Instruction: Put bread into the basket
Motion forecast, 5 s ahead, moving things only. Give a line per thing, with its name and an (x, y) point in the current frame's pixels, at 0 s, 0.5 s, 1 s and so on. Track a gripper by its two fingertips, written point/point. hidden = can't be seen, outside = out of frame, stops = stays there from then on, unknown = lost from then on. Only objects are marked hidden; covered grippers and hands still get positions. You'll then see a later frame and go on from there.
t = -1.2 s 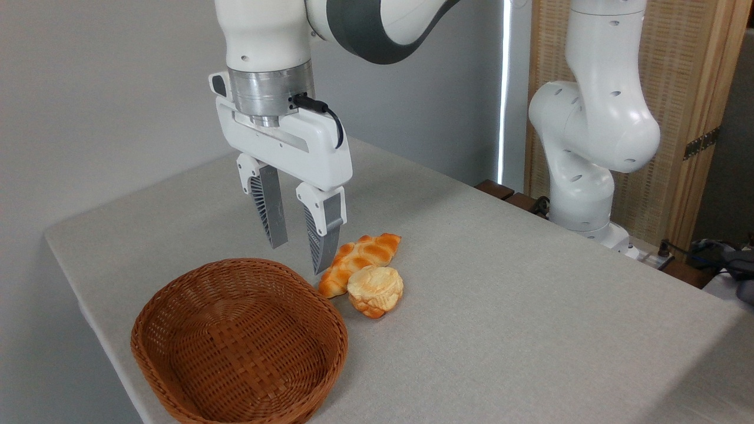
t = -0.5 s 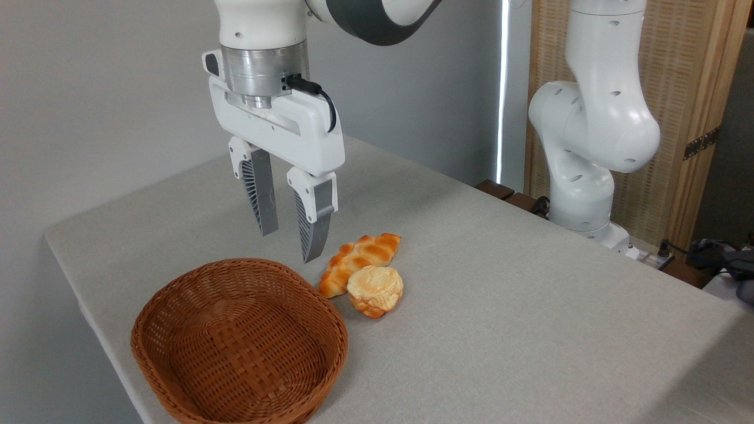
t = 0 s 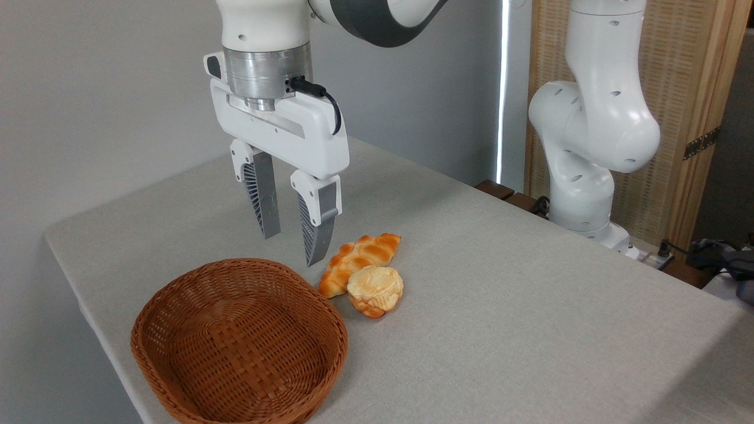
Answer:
robot gripper: (272, 237)/(315, 264) (275, 238)/(317, 265) (279, 238)/(322, 265) (297, 239)/(339, 264) (317, 240)/(359, 264) (356, 247)/(391, 277) (364, 263)/(396, 296) (364, 269)/(395, 301) (359, 277)/(388, 308) (358, 283)/(383, 310) (363, 290)/(380, 306)

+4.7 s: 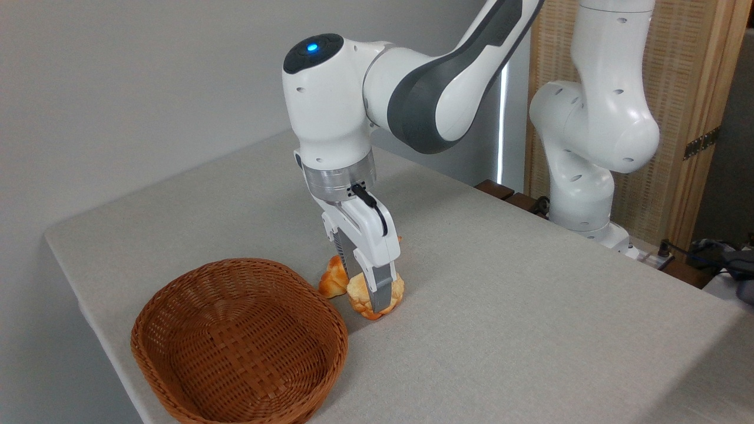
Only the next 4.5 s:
round bread roll: (376, 293) (376, 293) (355, 267) (322, 261) (270, 285) (232, 345) (236, 331) stops
robot gripper: (360, 286)/(382, 309) (364, 292)/(378, 305) (342, 261)/(358, 276) (307, 250)/(324, 270) (252, 269)/(272, 298) (247, 266)/(278, 307) (277, 257)/(309, 297) (285, 227)/(330, 260) (291, 232)/(336, 264) (295, 236)/(339, 266)

